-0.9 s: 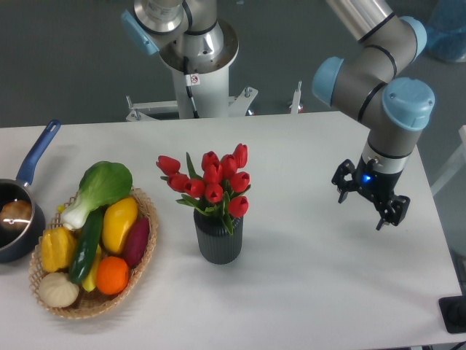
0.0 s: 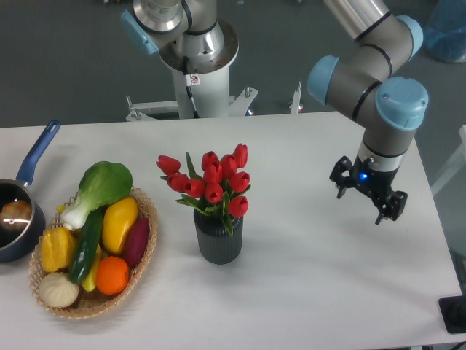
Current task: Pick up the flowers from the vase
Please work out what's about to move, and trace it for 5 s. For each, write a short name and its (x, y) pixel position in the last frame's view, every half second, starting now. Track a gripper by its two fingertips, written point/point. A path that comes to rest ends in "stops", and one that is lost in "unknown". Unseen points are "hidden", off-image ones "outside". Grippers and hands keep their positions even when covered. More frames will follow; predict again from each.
red tulip bouquet: (212, 188) (212, 188) (212, 188) (212, 188) (212, 188) (212, 188) (212, 188) (210, 188) (208, 187) (208, 181) (211, 166)
gripper: (381, 218)/(345, 195) (353, 214)/(320, 191) (328, 228)/(292, 202) (311, 215)/(273, 188) (275, 211)/(241, 182) (254, 204)/(222, 175) (242, 205)/(214, 179) (226, 197)/(222, 192) (223, 194)/(223, 193) (221, 187)/(220, 186) (223, 173)/(222, 172)

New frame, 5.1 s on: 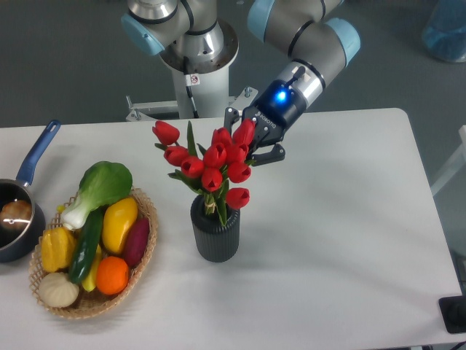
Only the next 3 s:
red tulip bouquet: (212, 165) (224, 148) (266, 146) (308, 143) (349, 141) (350, 186) (345, 219)
gripper: (224, 171)/(224, 171) (238, 155)/(237, 155) (255, 130)/(255, 129) (304, 121)/(304, 120) (344, 137)/(342, 136) (352, 173)/(352, 173) (359, 199)/(358, 199)

